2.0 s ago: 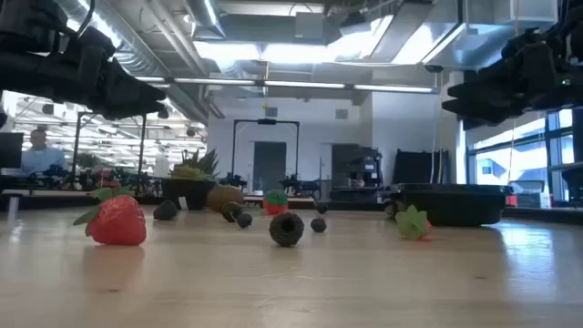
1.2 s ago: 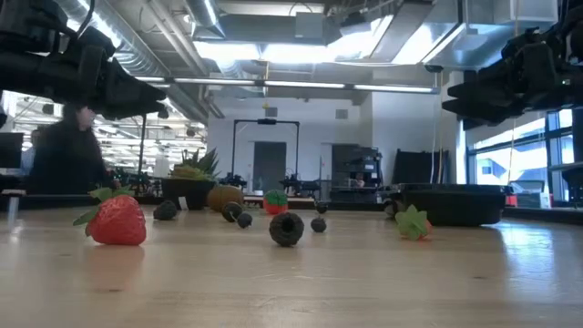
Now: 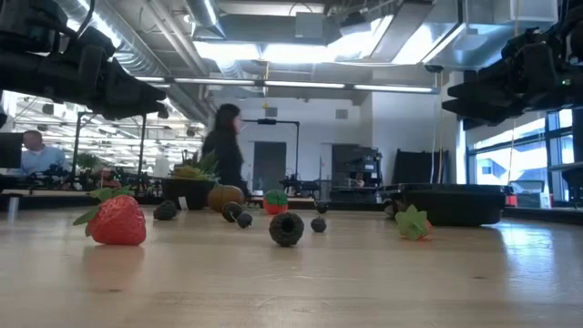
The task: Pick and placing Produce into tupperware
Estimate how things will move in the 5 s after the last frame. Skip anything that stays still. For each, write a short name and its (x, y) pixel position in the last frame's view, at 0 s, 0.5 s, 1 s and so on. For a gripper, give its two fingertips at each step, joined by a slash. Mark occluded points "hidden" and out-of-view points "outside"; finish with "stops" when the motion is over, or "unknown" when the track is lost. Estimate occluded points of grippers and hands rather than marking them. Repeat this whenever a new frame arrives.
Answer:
robot's right gripper: (446, 94)/(441, 107) (446, 94)/(441, 107) (446, 94)/(441, 107) (450, 68)/(442, 86) (414, 33)/(404, 50) (389, 28)/(366, 55) (412, 144)/(385, 157) (420, 219)/(392, 212) (422, 221)/(392, 213) (425, 232)/(390, 219) (422, 250)/(393, 236)

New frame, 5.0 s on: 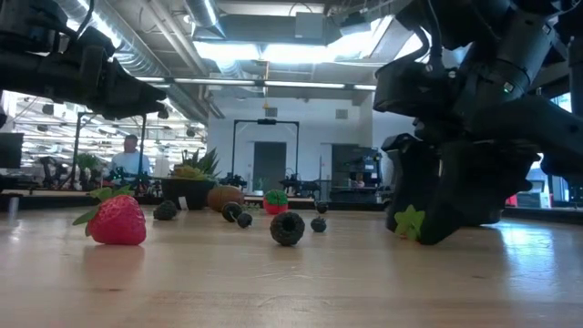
small strawberry with light green leaves: (414, 224) (410, 224) (402, 197) (401, 160) (419, 163) (434, 178) hidden hidden hidden hidden hidden
robot's right gripper: (422, 250)/(393, 236) (414, 247)/(400, 240) (392, 216)/(383, 211) (400, 135)/(398, 135) (405, 138)/(410, 138) (425, 188)/(428, 187) (382, 136)/(385, 137) (356, 92)/(366, 102) (333, 64)/(347, 77) (312, 131)/(327, 137) (312, 184)/(328, 187)

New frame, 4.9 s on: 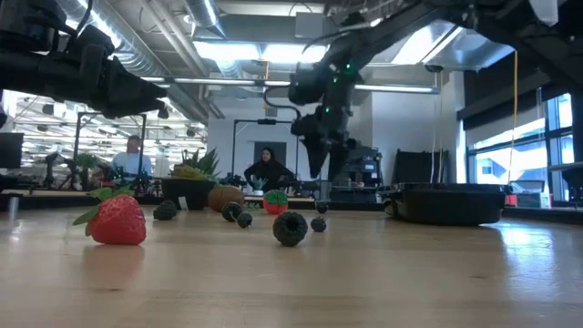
blueberry: (322, 208) (322, 208) (322, 208) (322, 208) (322, 208) (322, 208) (322, 208) (325, 199) (346, 173) (376, 149) hidden
robot's right gripper: (313, 178)/(329, 181) (311, 199)/(328, 201) (311, 202)/(328, 205) (311, 208)/(328, 210) (315, 208)/(327, 210) (318, 209)/(326, 210) (318, 209)/(325, 210) (326, 208)/(333, 209) (340, 170)/(346, 172) (385, 147)/(391, 149) (414, 181)/(420, 183)

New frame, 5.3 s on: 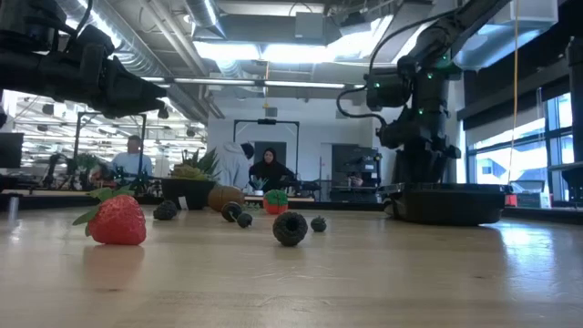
robot's right gripper: (416, 196)/(423, 197) (415, 196)/(422, 197) (413, 194)/(425, 197) (360, 139)/(374, 148) (326, 100)/(338, 114) (316, 93)/(332, 111) (278, 117)/(296, 132) (262, 165)/(280, 172) (266, 200)/(285, 201) (264, 205)/(284, 204) (268, 206)/(286, 205)

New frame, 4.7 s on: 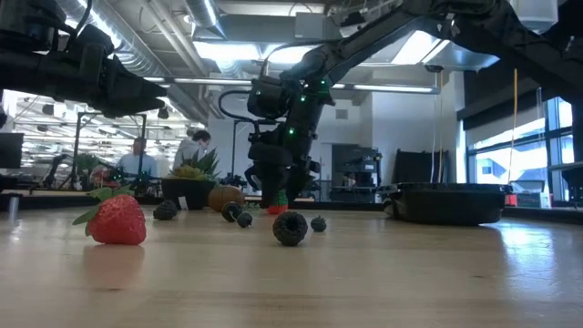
strawberry with dark green cap: (275, 202) (276, 202) (277, 202) (278, 203) (295, 183) (355, 156) (405, 144) (415, 185) hidden hidden hidden
robot's right gripper: (265, 205)/(285, 204) (268, 205)/(284, 204) (269, 205)/(281, 204) (270, 210)/(280, 210) (291, 187)/(301, 188) (347, 148)/(353, 152) (402, 156)/(410, 157) (410, 193)/(419, 193) (406, 193)/(415, 193) (404, 193)/(417, 193) (367, 156)/(380, 160)

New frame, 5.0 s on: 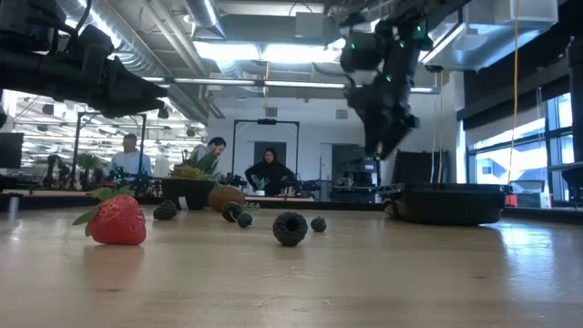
blueberry: (319, 225) (319, 225) (319, 225) (319, 225) (319, 225) (319, 225) (319, 225) (320, 225) (323, 224) (326, 214) (341, 159)
robot's right gripper: (367, 156)/(380, 160) (309, 106)/(321, 121) (303, 79)/(325, 97) (303, 159)/(329, 162) (327, 183)/(353, 182) (321, 201)/(344, 203) (311, 217)/(332, 217) (306, 232)/(326, 230) (311, 234)/(322, 232) (313, 224)/(318, 224) (320, 161)/(325, 163)

